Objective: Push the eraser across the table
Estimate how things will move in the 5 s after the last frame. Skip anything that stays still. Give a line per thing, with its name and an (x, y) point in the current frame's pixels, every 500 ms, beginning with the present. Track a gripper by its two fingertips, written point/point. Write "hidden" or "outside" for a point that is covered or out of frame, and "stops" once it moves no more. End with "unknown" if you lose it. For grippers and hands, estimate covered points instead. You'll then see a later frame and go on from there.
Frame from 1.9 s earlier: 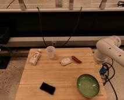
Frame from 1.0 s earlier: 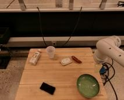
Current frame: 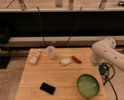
robot's right gripper: (92, 74)/(88, 59) (90, 75)/(86, 61) (84, 78)/(79, 63) (79, 82)/(74, 67) (77, 83)/(71, 69) (76, 84)/(70, 70) (75, 85)/(70, 71) (75, 85)/(69, 72) (74, 85)/(69, 73) (72, 83)/(69, 76) (70, 81)/(69, 80)

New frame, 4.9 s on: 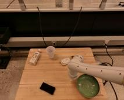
robot's right gripper: (70, 81)/(69, 79) (67, 81)/(66, 80) (63, 83)/(63, 82) (58, 84)/(58, 83) (54, 84)/(54, 84) (53, 85)/(52, 84) (53, 85)/(52, 84) (51, 85)/(50, 84) (49, 85)/(49, 85) (48, 85)/(47, 85) (48, 86)/(47, 85)

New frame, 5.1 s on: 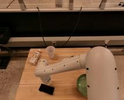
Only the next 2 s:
robot's right gripper: (48, 86)/(47, 85) (46, 86)/(45, 85) (45, 86)/(45, 86) stops

